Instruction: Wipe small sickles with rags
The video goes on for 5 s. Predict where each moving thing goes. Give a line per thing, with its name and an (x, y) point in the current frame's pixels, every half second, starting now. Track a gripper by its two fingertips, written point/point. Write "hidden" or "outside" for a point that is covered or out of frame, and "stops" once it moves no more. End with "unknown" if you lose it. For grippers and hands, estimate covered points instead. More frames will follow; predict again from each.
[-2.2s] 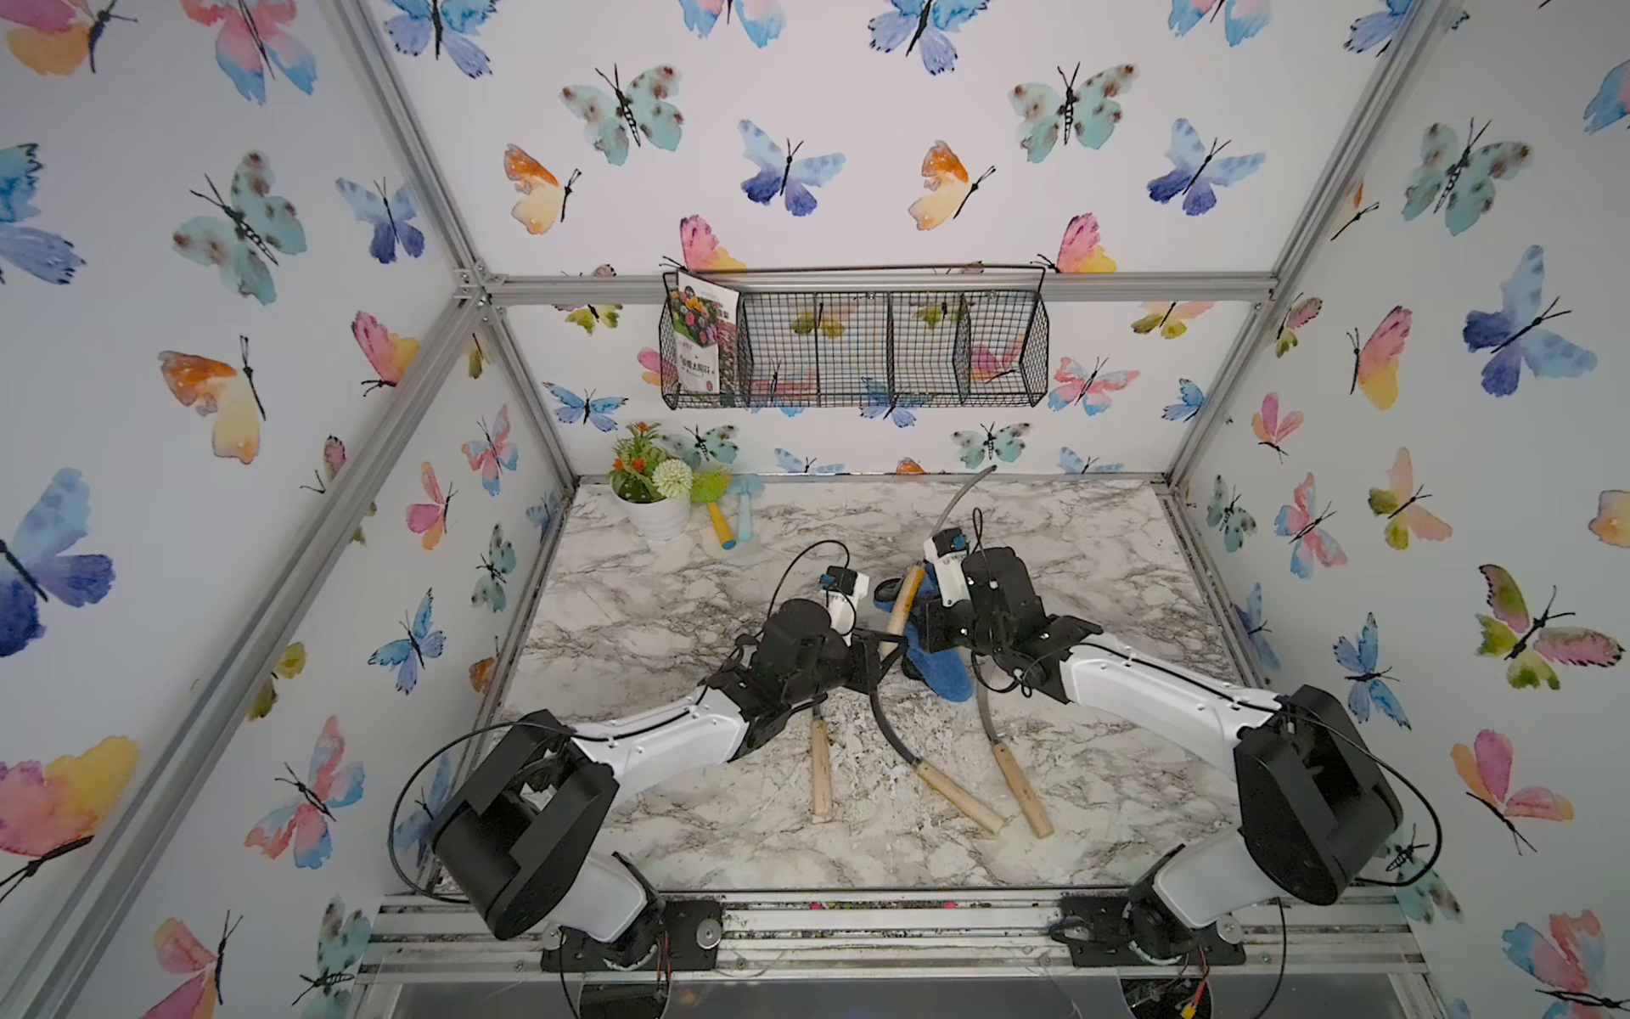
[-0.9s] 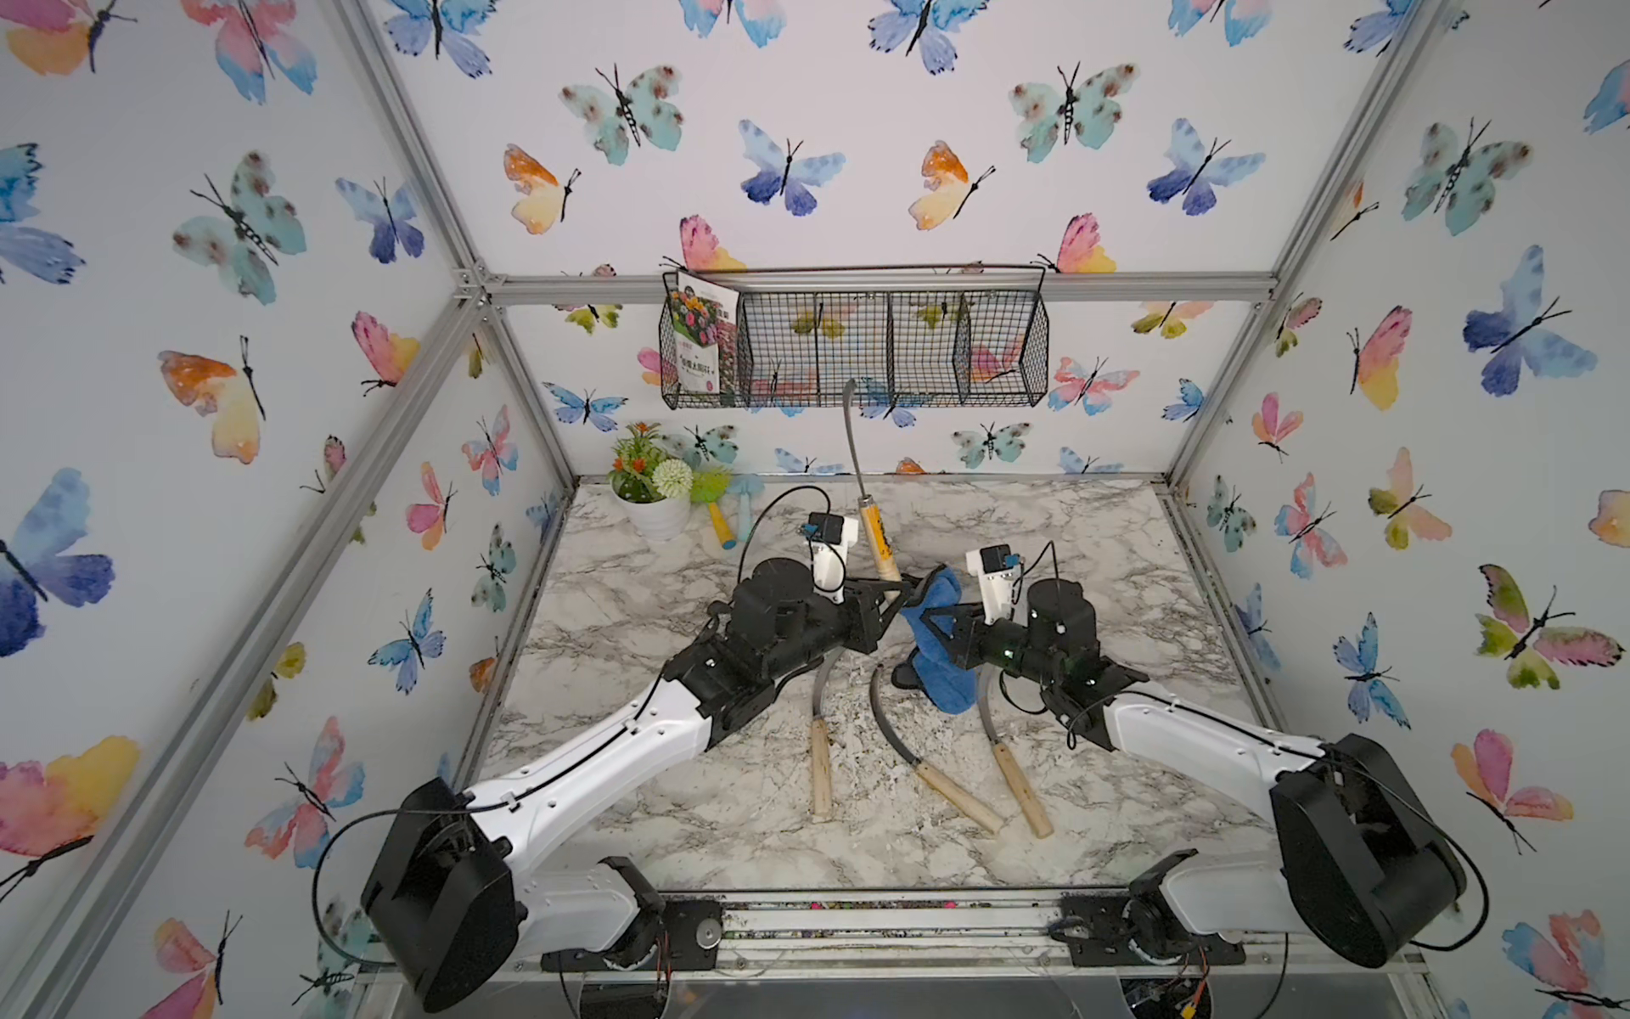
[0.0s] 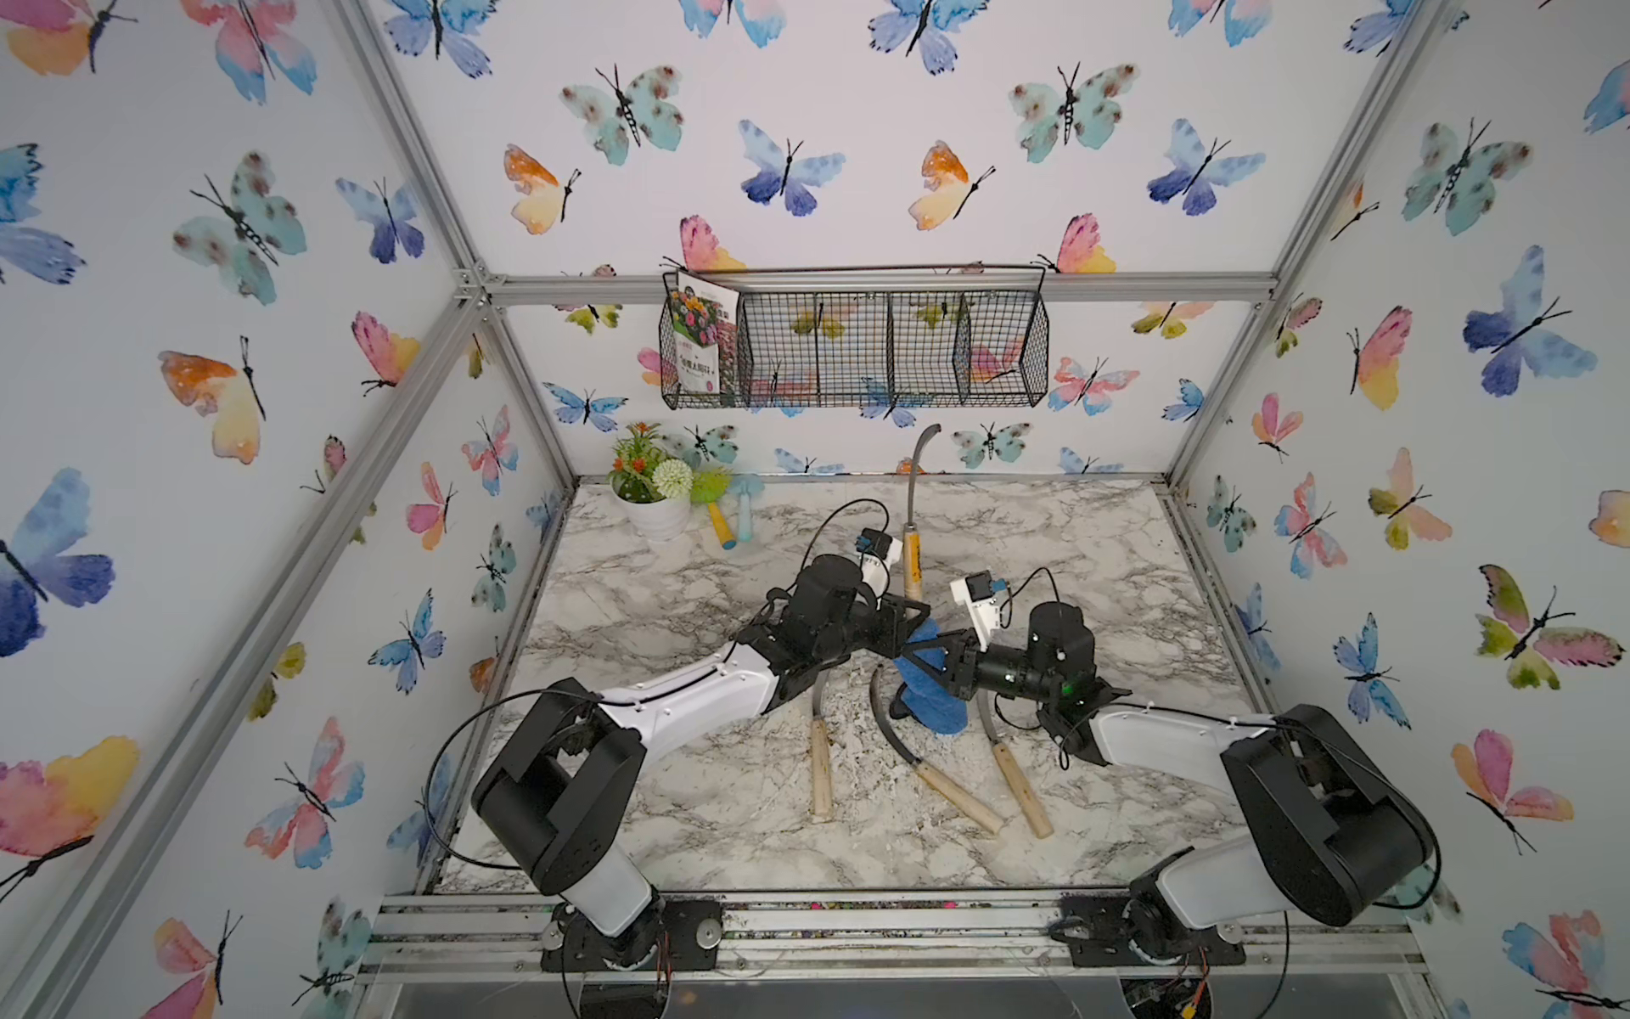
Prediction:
sickle with yellow-labelled wooden handle: (912, 527) (909, 525) (918, 528) (922, 529) (909, 530) (816, 571) (861, 596) (913, 603) stops
blue rag: (930, 678) (930, 670) (940, 666) (940, 670) (942, 670) (959, 672) (971, 692) (958, 690) (950, 675) (937, 647) (931, 648)
robot's left gripper: (913, 605)/(925, 609) (916, 607)/(927, 610) (927, 610)/(937, 613) (928, 612)/(938, 616) (924, 606)/(936, 609) (820, 659)/(833, 657) (866, 674)/(878, 677) (904, 665)/(914, 673) (908, 675)/(919, 682) (904, 676)/(915, 683) (894, 685)/(906, 692)
robot's right gripper: (903, 649)/(905, 648) (906, 637)/(909, 635) (921, 637)/(924, 635) (915, 644)/(918, 642) (917, 640)/(920, 638) (949, 640)/(953, 639) (961, 658)/(965, 658) (935, 653)/(939, 654) (912, 641)/(916, 641) (917, 620)/(921, 620) (901, 662)/(905, 662)

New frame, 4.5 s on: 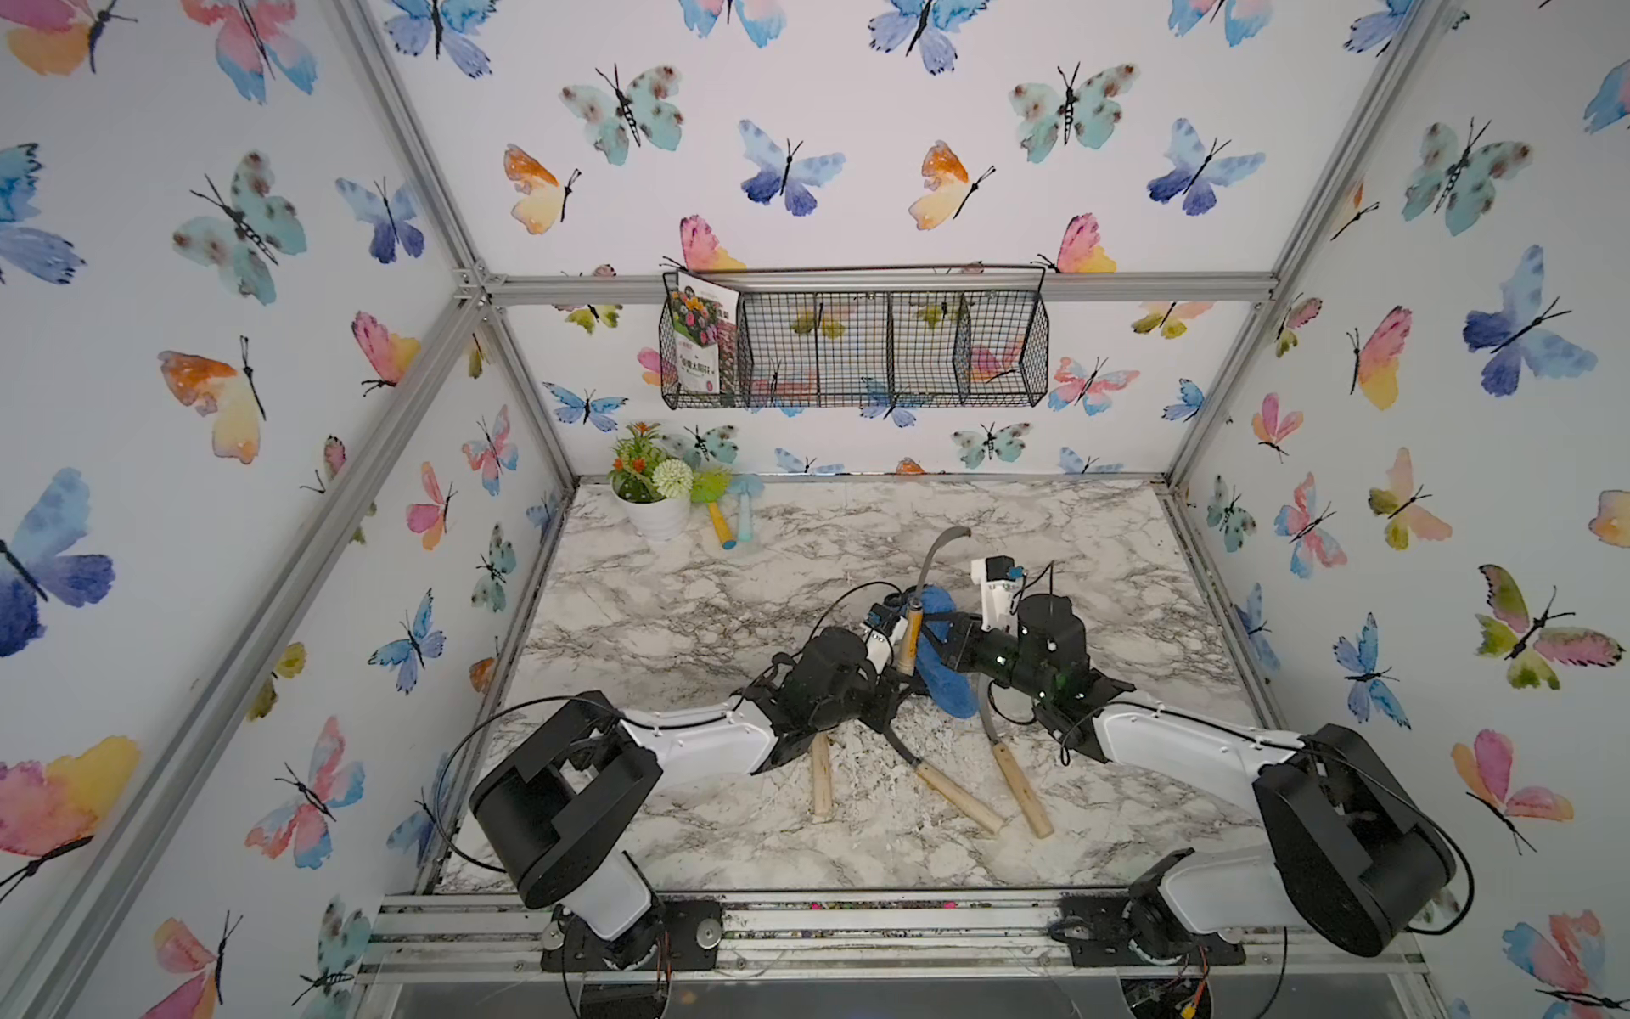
sickle with yellow-labelled wooden handle: (919, 609) (913, 614) (906, 619) (904, 618) (903, 614) (899, 616) stops
blue rag: (937, 647) (931, 648) (925, 649) (923, 667) (928, 642) (921, 668) (919, 649) (916, 678) (909, 642) (919, 680) (914, 645)
robot's right gripper: (917, 620)/(921, 620) (901, 662)/(905, 662) (914, 602)/(919, 602) (899, 656)/(904, 657) (906, 608)/(910, 608) (894, 643)/(898, 643) (896, 614)/(900, 614) (887, 654)/(892, 654) (886, 614)/(891, 614) (889, 653)/(894, 653) (891, 619)/(896, 619)

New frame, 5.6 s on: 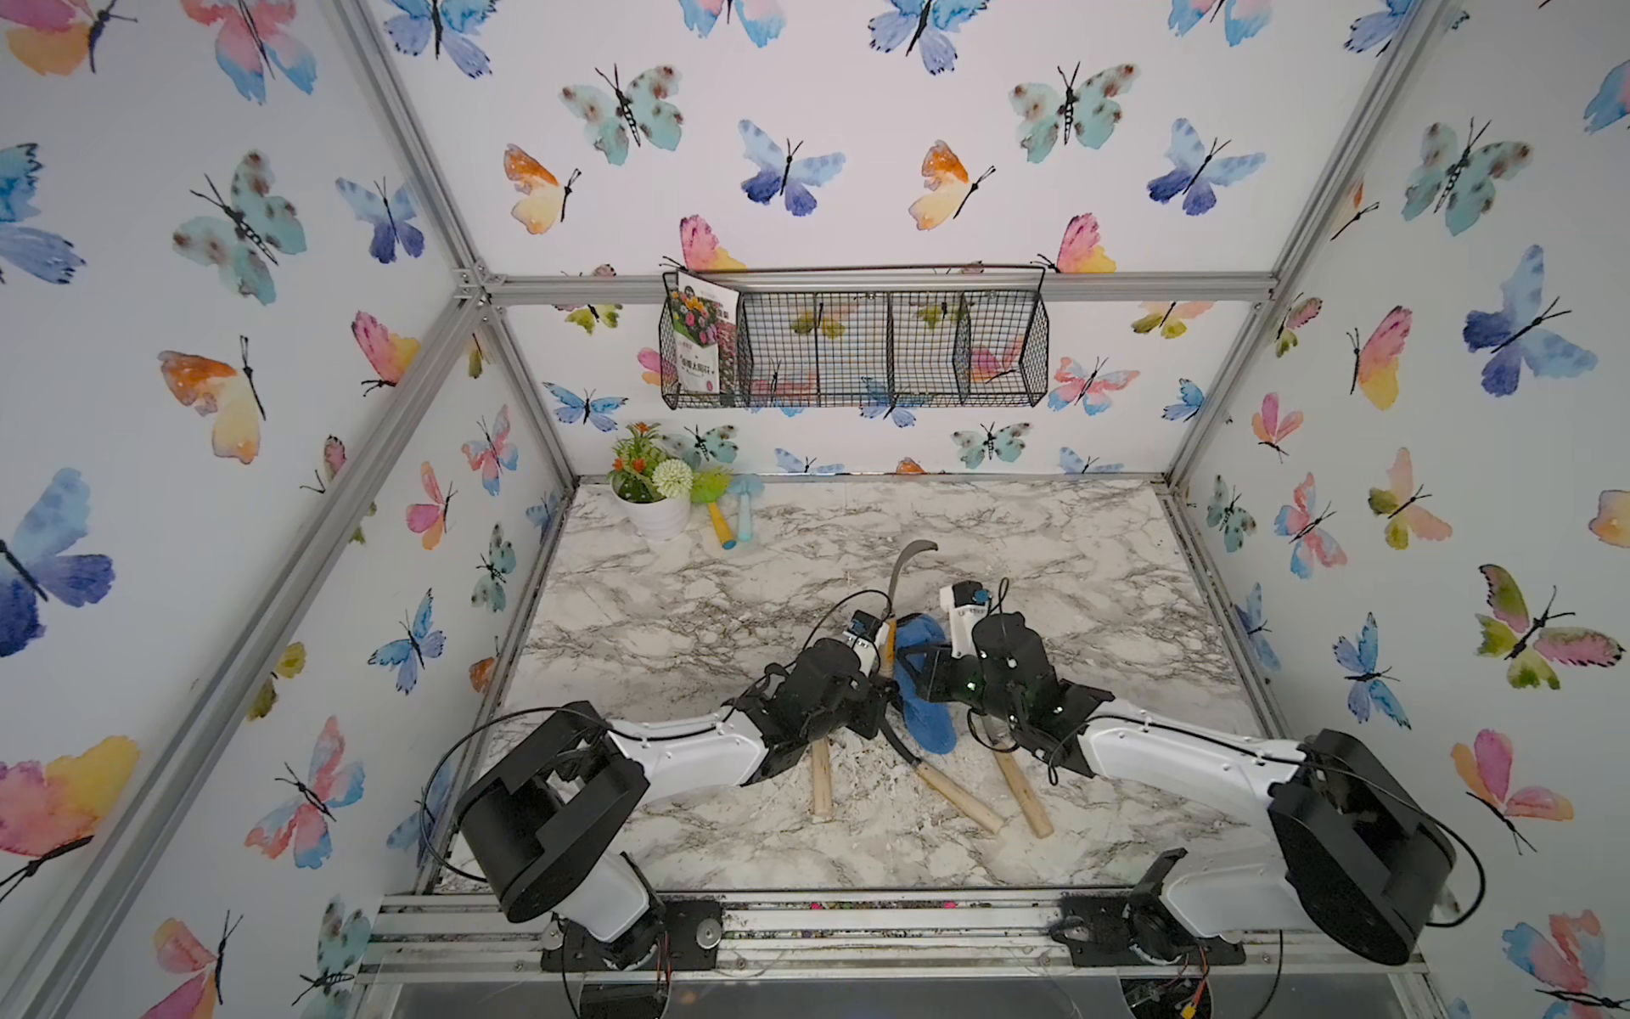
sickle with yellow-labelled wooden handle: (891, 622) (891, 619) (886, 622) (905, 626) (929, 629) (935, 629) stops
blue rag: (922, 680) (925, 662) (914, 695) (972, 634) (962, 644) (953, 624) (988, 601) (993, 604) (955, 639) (989, 605) (1004, 599)
robot's left gripper: (883, 681)/(895, 687) (885, 677)/(896, 683) (874, 685)/(886, 690) (890, 687)/(901, 693) (919, 703)/(930, 710) stops
robot's right gripper: (898, 654)/(903, 654) (902, 639)/(906, 639) (894, 670)/(899, 670) (971, 577)/(975, 579) (944, 610)/(948, 611) (938, 601)/(940, 602) (978, 574)/(981, 575) (985, 578)/(987, 578) (938, 615)/(940, 616) (986, 572)/(988, 572) (995, 573)/(997, 572)

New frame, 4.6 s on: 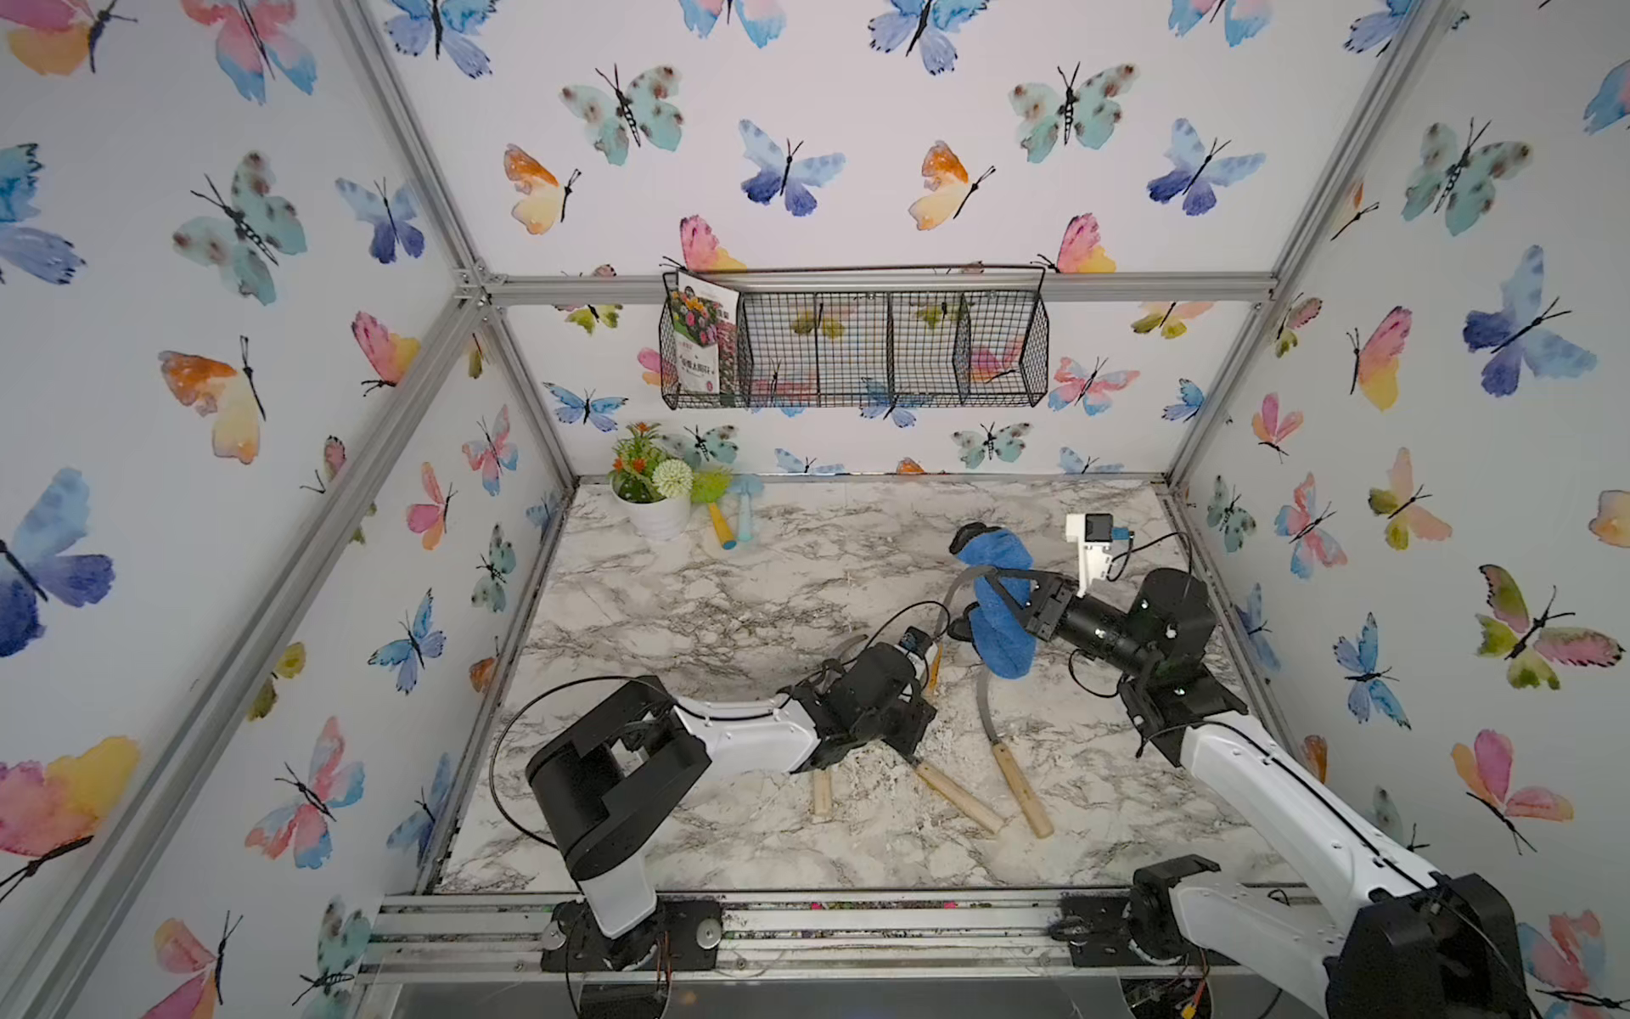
sickle with yellow-labelled wooden handle: (945, 634) (945, 634) (940, 637) (943, 635) (937, 637) (927, 638) (916, 639) (912, 635) (912, 628) (897, 605) (813, 546)
blue rag: (996, 599) (1006, 599) (961, 637) (983, 609) (968, 606) (948, 618) (928, 630) (947, 624) (994, 607) (1037, 603) (1050, 643)
robot's left gripper: (920, 706)/(931, 713) (919, 706)/(930, 712) (916, 709)/(927, 716) (920, 704)/(932, 710) (914, 708)/(925, 715) (898, 715)/(910, 720) (887, 709)/(899, 715) (898, 695)/(910, 701) (904, 689)/(916, 695) (880, 682)/(893, 685) (812, 631)/(825, 628)
robot's right gripper: (987, 573)/(989, 573) (995, 572)/(998, 572) (939, 610)/(941, 610) (974, 577)/(977, 577) (956, 581)/(958, 581) (927, 597)/(930, 597) (897, 615)/(900, 615) (909, 605)/(913, 605) (954, 580)/(957, 578) (1049, 567)/(1054, 568) (1040, 613)/(1044, 614)

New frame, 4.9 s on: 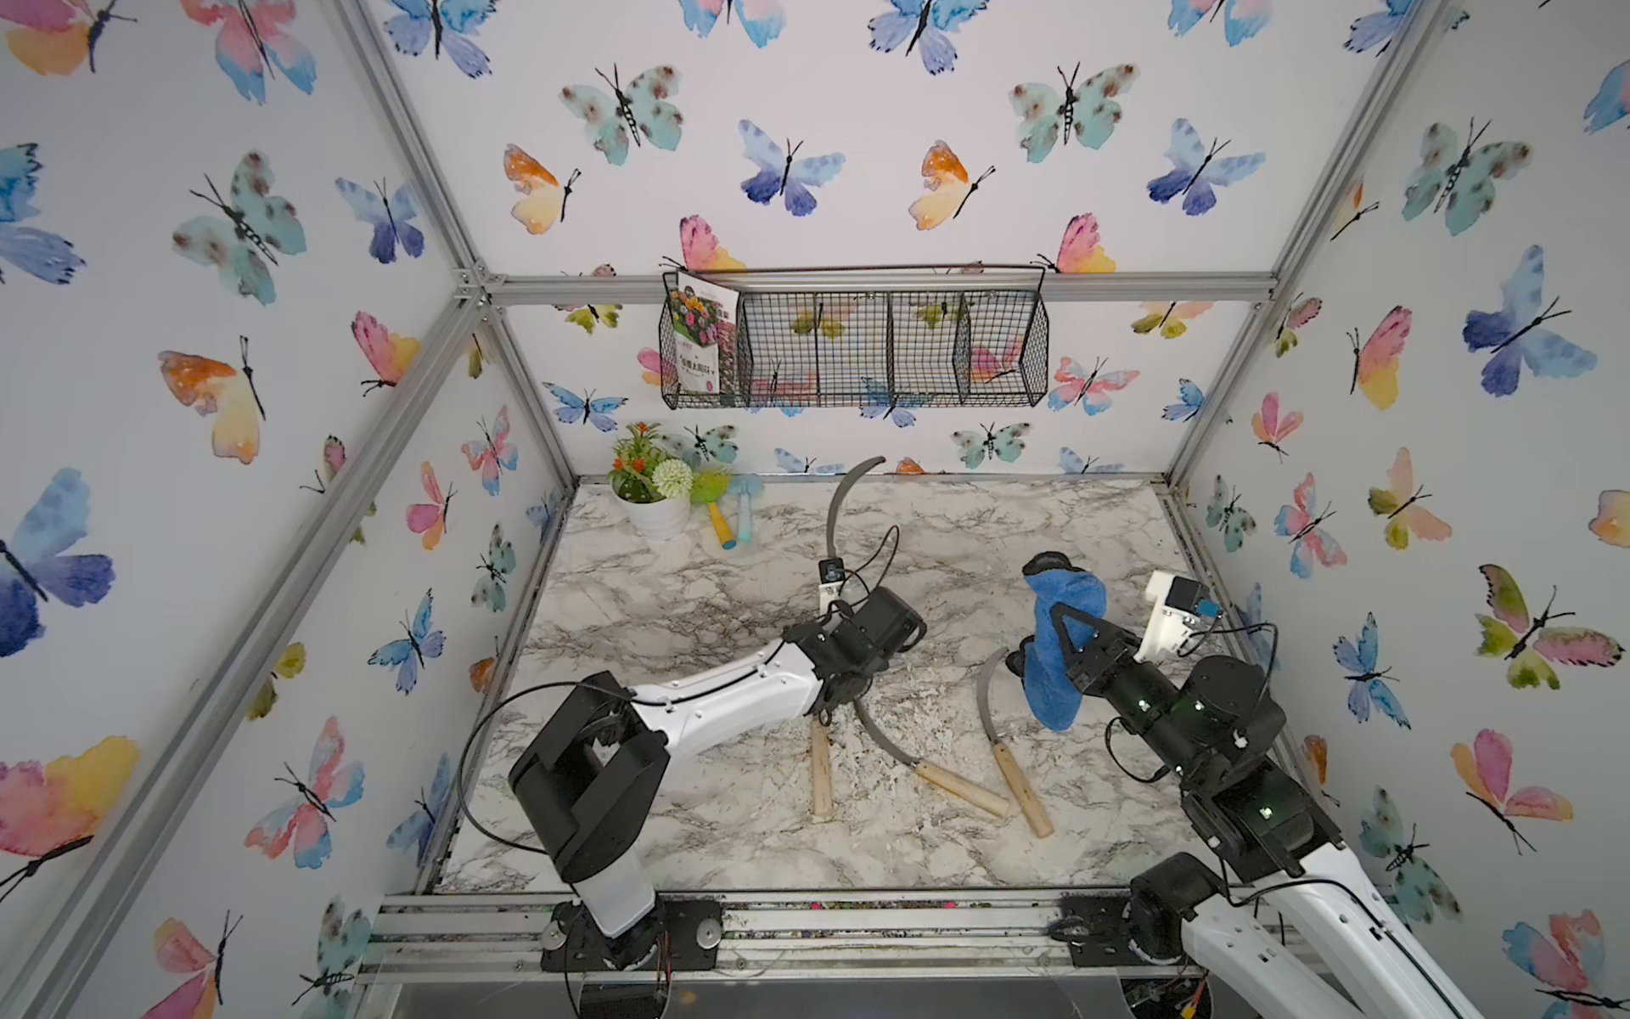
sickle with yellow-labelled wooden handle: (838, 540) (713, 568) (672, 583) (679, 605) stops
blue rag: (1057, 639) (1021, 659) (1011, 657) (1020, 662) (1048, 644) (1069, 637) (1056, 651) stops
robot's left gripper: (838, 636)/(851, 634) (727, 671)/(738, 665) (709, 671)/(720, 663) (702, 672)/(725, 658) (704, 655)/(730, 636) (713, 650)/(754, 632) (775, 707)/(811, 702) (756, 722)/(816, 717) (784, 791)/(833, 788) (807, 803)/(839, 801) (803, 791)/(819, 789)
robot's right gripper: (1053, 606)/(1057, 608) (1004, 630)/(1008, 631) (1007, 622)/(1010, 623) (1005, 625)/(1009, 628) (1051, 600)/(1056, 603) (1084, 602)/(1090, 605) (1048, 613)/(1054, 615) stops

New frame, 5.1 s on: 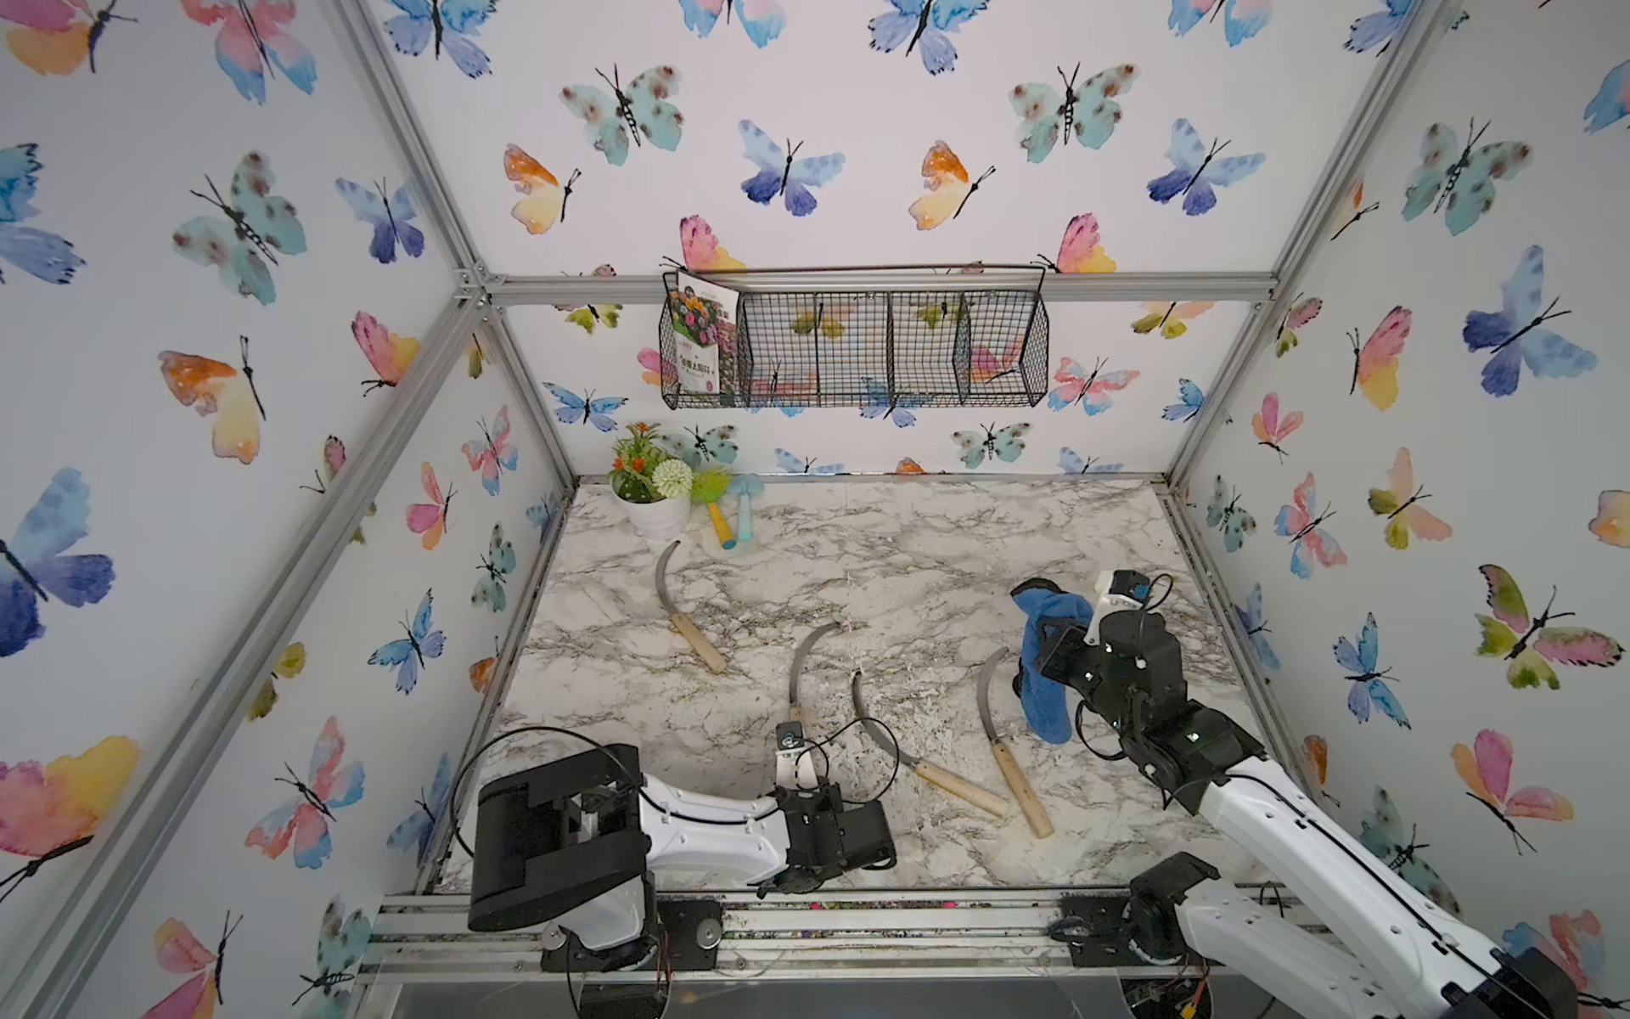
sickle with plain wooden handle: (800, 718) (793, 690) (800, 684) (822, 661) (877, 602) (902, 608) (908, 606) (912, 621) (895, 628) (874, 619) (874, 619)
blue rag: (1047, 660) (1038, 662) (1032, 662) (1028, 659) (1013, 648) (985, 622) (961, 596) (951, 629) (930, 644) (899, 650) (896, 649)
robot's left gripper: (793, 785)/(810, 783) (782, 749)/(809, 747) (796, 738)/(808, 737) (801, 713)/(815, 713) (863, 640)/(876, 646) (864, 642)/(876, 648) (874, 648)/(886, 656) (869, 657)/(879, 666) (860, 661)/(871, 670) (849, 650)/(860, 658) (850, 651)/(861, 659)
robot's right gripper: (1043, 620)/(1049, 622) (1035, 623)/(1040, 625) (1031, 622)/(1036, 624) (1023, 623)/(1028, 625) (1008, 608)/(1013, 609) (966, 594)/(971, 594) (947, 558)/(952, 559) (930, 604)/(936, 605) (919, 615)/(924, 616) (873, 624)/(878, 624) (854, 632)/(858, 632)

